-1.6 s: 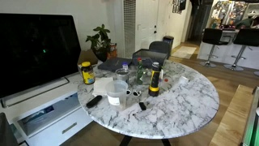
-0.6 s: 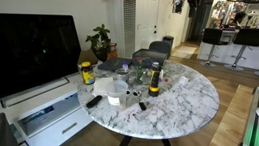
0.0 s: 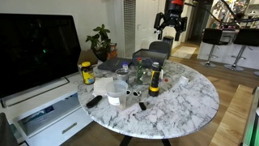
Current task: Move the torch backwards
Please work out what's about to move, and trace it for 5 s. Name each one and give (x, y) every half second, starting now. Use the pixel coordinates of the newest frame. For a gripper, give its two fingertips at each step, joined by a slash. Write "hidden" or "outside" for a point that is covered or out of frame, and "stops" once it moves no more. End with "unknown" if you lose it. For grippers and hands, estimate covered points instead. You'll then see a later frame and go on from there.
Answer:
black and yellow torch: (155, 79) (155, 79) (155, 79) (155, 79) (155, 79) (155, 79) (155, 79) (155, 79) (154, 76) (154, 74) (152, 54)
gripper: (176, 41)/(160, 41) (175, 51)/(160, 52) (175, 51)/(160, 51) (169, 57)/(156, 58) (167, 63)/(154, 65) (164, 68)/(152, 70) (164, 70)/(152, 73) (162, 73)/(152, 75) (161, 74)/(154, 76) (160, 68)/(153, 70) (159, 48)/(152, 49)

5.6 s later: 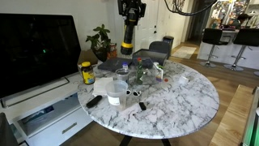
black and yellow torch: (129, 32) (122, 37) (115, 42) (114, 50) (115, 58) (118, 63) (122, 65) (122, 65) (121, 66) stops
gripper: (136, 26)/(128, 26) (121, 28)/(113, 27) (117, 36)/(110, 35) (118, 46)/(111, 46) (119, 54)/(113, 54) (122, 59)/(115, 59) (126, 61)/(120, 61) (125, 60)/(119, 61) (126, 61)/(118, 62) (127, 55)/(116, 57) (132, 49)/(122, 52)

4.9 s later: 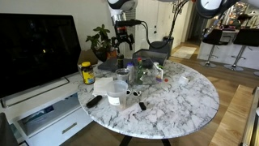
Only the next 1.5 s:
gripper: (131, 51)/(120, 54) (134, 45)/(125, 48) (137, 39)/(129, 42) (140, 36)/(132, 37)

